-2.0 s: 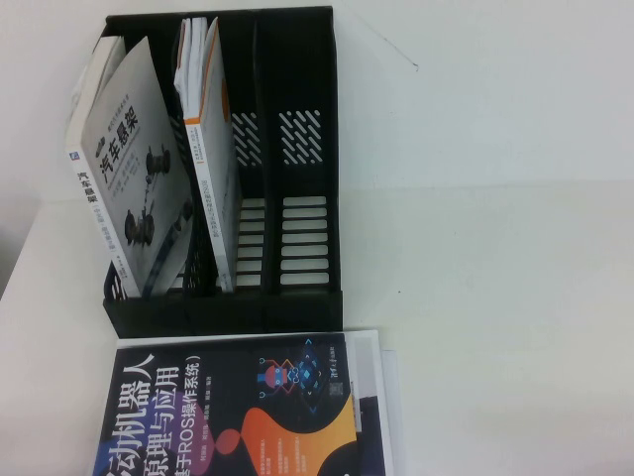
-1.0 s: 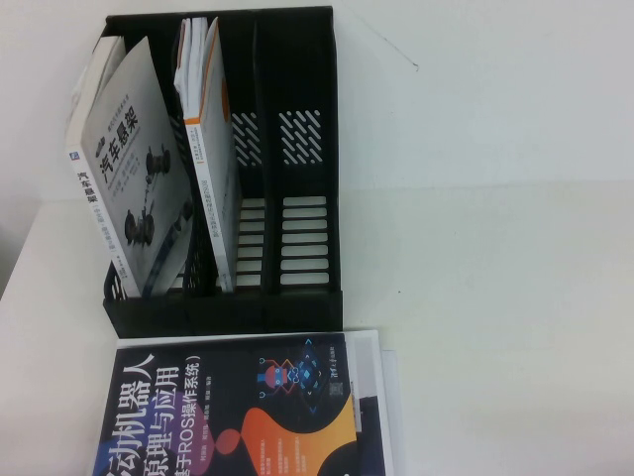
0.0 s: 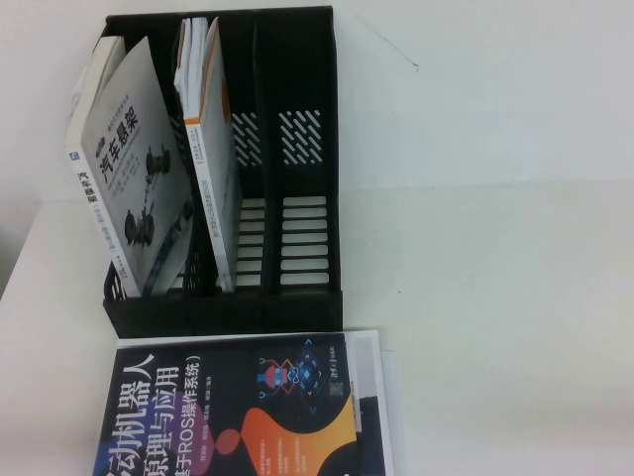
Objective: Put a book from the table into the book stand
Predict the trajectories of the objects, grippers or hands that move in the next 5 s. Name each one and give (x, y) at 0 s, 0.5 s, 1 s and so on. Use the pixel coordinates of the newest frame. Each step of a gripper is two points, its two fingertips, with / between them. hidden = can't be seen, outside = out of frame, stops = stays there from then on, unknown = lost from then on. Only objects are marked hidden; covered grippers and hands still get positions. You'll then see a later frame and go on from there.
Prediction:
dark book with orange pattern: (228, 418) (228, 418) (228, 418) (228, 418) (228, 418) (228, 418) (228, 418) (228, 418) (208, 418) (185, 410) (180, 416)
robot's left gripper: outside outside outside outside outside (93, 370)/(93, 370) (48, 348)/(48, 348) (68, 359)/(68, 359) (69, 359)/(69, 359) (14, 339)/(14, 339) (27, 374)/(36, 361)
robot's right gripper: outside outside outside outside outside (461, 348)/(461, 348) (380, 427)/(380, 426) (367, 426)/(367, 426) (349, 428)/(349, 428) (309, 417)/(309, 417) (331, 425)/(331, 424)

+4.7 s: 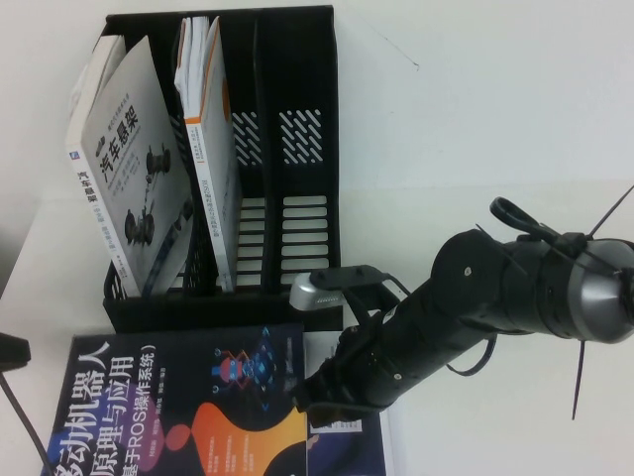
dark book with orange pattern: (176, 407) (180, 416) (172, 416) (158, 416) (144, 415) (142, 416) (107, 398) (18, 343) (97, 216) (177, 133) (209, 110)
robot's left gripper: (24, 353)/(24, 352) (25, 376)/(36, 361) (15, 381)/(36, 351) (31, 407)/(45, 373) (44, 420)/(56, 387) (67, 415)/(74, 402) (22, 383)/(28, 375) outside outside/(10, 160) (129, 54)/(142, 49) (172, 9)/(183, 3)
robot's right gripper: (312, 417)/(312, 417) (328, 421)/(328, 421) (306, 419)/(306, 419) (299, 420)/(299, 420) (277, 427)/(277, 427) (272, 426)/(273, 426) (285, 431)/(285, 431) (332, 383)/(332, 383) (387, 350)/(387, 350) (587, 244)/(587, 244) outside

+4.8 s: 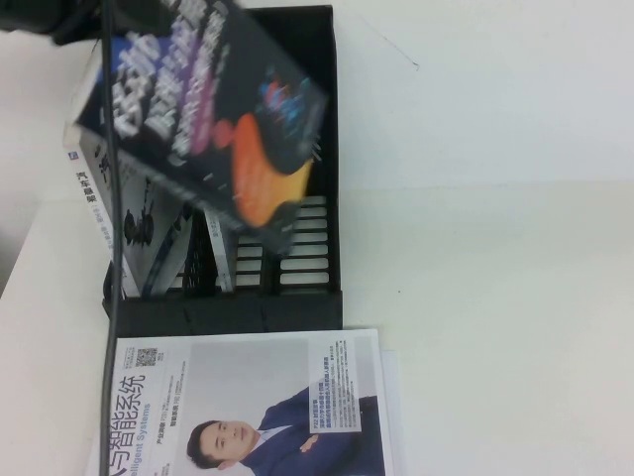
dark book with orange pattern: (204, 112) (217, 107) (205, 128) (248, 167) (279, 179) (282, 171) stops
robot's left gripper: (157, 29)/(168, 24) (157, 24)/(167, 19) (157, 53)/(168, 48) (215, 104)/(226, 100) (238, 86)/(263, 78) (181, 5)/(183, 4) (111, 115)/(111, 115) (102, 257)/(103, 257) (103, 259)/(104, 259) (10, 302)/(10, 302) outside

